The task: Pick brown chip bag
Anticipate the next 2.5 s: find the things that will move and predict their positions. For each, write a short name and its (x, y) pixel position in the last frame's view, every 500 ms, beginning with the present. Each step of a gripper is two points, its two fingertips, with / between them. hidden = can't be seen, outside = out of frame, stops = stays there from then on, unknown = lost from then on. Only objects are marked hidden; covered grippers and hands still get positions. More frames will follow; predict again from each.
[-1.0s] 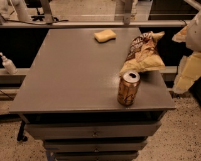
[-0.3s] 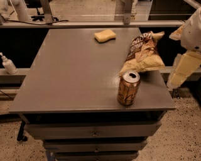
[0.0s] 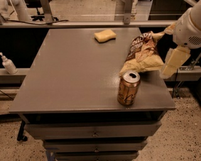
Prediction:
brown chip bag: (144, 54) (144, 54) (144, 54) (141, 55) stops
robot gripper with yellow fingers: (163, 76)/(165, 31) (157, 70)/(158, 28) (151, 68)/(151, 30) (143, 69)/(145, 39) (140, 66)/(143, 45) (141, 63)/(143, 46)

